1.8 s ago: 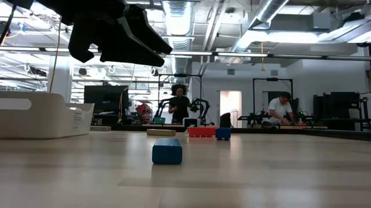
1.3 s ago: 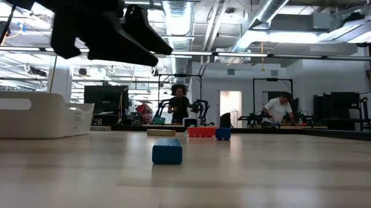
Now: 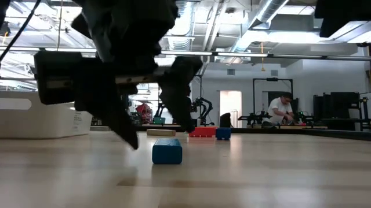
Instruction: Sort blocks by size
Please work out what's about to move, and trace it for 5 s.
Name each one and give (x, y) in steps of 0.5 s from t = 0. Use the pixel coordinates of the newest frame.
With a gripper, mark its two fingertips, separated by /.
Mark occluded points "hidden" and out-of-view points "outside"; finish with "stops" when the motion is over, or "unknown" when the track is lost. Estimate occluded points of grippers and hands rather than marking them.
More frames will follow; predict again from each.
blue rectangular block: (167, 151) (176, 150) (195, 105) (210, 51) (210, 30) (207, 21) (203, 12) hidden hidden hidden hidden
robot's left gripper: (187, 133)/(140, 149) (174, 153)/(154, 159) (185, 117)/(179, 122) (204, 51)/(205, 51) (208, 23)/(208, 19) (205, 14)/(204, 8) (205, 15)/(203, 9) (200, 63)/(198, 54) (176, 94)/(166, 94) (176, 98)/(168, 100) (182, 98)/(182, 99)
robot's right gripper: (320, 15)/(324, 36) (315, 11)/(317, 31) (306, 20)/(310, 38) (226, 2)/(235, 17) outside/(215, 0) outside/(198, 6) outside/(194, 4) outside outside outside outside

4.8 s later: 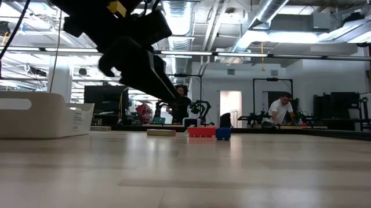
red studded toy brick: (202, 132) (202, 132) (202, 132) (201, 121) (199, 87) (193, 35) (192, 9) (190, 6) (188, 2) (230, 10) (272, 17)
robot's left gripper: (179, 98)/(173, 101) (188, 110)/(191, 113) (197, 126)/(201, 130) (199, 135)/(201, 137) (203, 96)/(203, 94) (194, 46)/(192, 43) (198, 16)/(196, 10) (197, 10)/(195, 4) (198, 1)/outside (195, 29)/(193, 18) (172, 83)/(166, 83)
robot's right gripper: outside (356, 27)/(366, 38) (273, 57)/(278, 59) (280, 58)/(281, 58) (264, 24)/(264, 26) outside outside outside outside (183, 9)/(187, 14) (306, 24)/(301, 41)

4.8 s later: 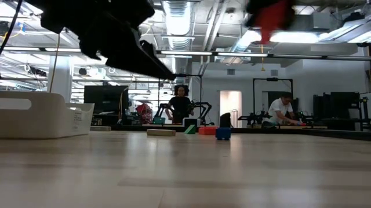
plain wooden block: (161, 133) (161, 133) (161, 133) (161, 133) (161, 133) (160, 133) (162, 113) (178, 76) (185, 52) (191, 36) (196, 46)
robot's left gripper: (175, 77)/(169, 76) (169, 93)/(166, 95) (169, 102)/(167, 103) (167, 106)/(168, 110) (168, 124)/(164, 130) (167, 135)/(164, 138) (169, 116)/(168, 117) (188, 74)/(188, 77) (195, 44)/(195, 47) (201, 23)/(202, 26) (199, 26)/(202, 32)
robot's right gripper: (240, 10)/(240, 24) outside outside outside (275, 56)/(273, 62) (277, 50)/(275, 56) (262, 45)/(263, 52) (215, 44)/(225, 55) (193, 32)/(206, 47) (186, 24)/(198, 40) (189, 38)/(192, 43)

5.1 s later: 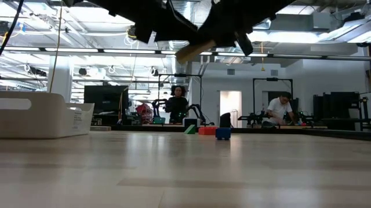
plain wooden block: (197, 49) (250, 41) hidden hidden hidden hidden hidden hidden hidden hidden hidden
blue studded toy brick: (223, 133) (223, 133) (223, 133) (223, 133) (223, 133) (223, 133) (223, 133) (233, 124) (258, 101) (283, 78) (297, 64)
robot's left gripper: (197, 28)/(201, 36) (191, 33)/(195, 42) (189, 41)/(189, 50) (203, 66)/(203, 70) (198, 76)/(199, 78) (142, 96)/(137, 99) (123, 84)/(116, 85) (118, 84)/(112, 80) (112, 87)/(105, 83) (115, 57)/(109, 52) (130, 52)/(130, 49)
robot's right gripper: (191, 42)/(194, 46) (237, 35)/(240, 41) outside outside (337, 51)/(343, 62) (232, 110)/(233, 110) (246, 125)/(224, 116) (237, 129)/(214, 124) (236, 138)/(214, 134) (267, 114)/(256, 113) outside/(353, 45)

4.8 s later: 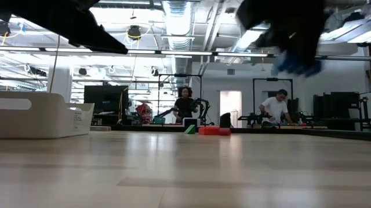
green triangular block: (190, 130) (190, 130) (190, 130) (190, 130) (190, 130) (190, 130) (190, 130) (191, 130) (185, 119) hidden hidden
robot's left gripper: (127, 51)/(125, 48) (135, 54)/(134, 48) (154, 75)/(155, 75) (164, 103)/(166, 104) (185, 108)/(190, 110) (187, 123)/(192, 124) (188, 127)/(193, 128) (191, 129)/(194, 130) (188, 121)/(190, 122) (138, 104)/(138, 102) (68, 98)/(67, 99)
robot's right gripper: (310, 70)/(296, 76) outside outside outside (281, 76)/(285, 76) (267, 80)/(270, 81) (264, 76)/(267, 78) (260, 71)/(262, 74) (260, 71)/(263, 74) (251, 75)/(256, 76) (225, 68)/(229, 70)

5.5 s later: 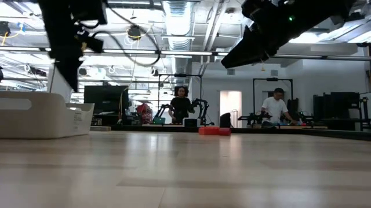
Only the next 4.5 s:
plain wooden block: (100, 128) (100, 128) (100, 128) (100, 128) (100, 128) (100, 128) (98, 128) (96, 127) (106, 123) (157, 107)
robot's left gripper: (75, 91)/(75, 93) (101, 95)/(102, 99) (94, 115)/(90, 118) (104, 117)/(101, 120) (112, 115)/(104, 118) (113, 121)/(105, 125) (106, 125)/(99, 128) (101, 129)/(96, 131) (112, 126)/(110, 127) (165, 101)/(165, 101)
robot's right gripper: (222, 63)/(224, 66) (225, 77)/(227, 78) (232, 84)/(232, 83) (233, 85)/(232, 84) (230, 82)/(230, 82) (231, 84)/(231, 83) (231, 84)/(231, 84) (231, 84)/(231, 84) (232, 86)/(232, 85) (232, 90)/(234, 91)

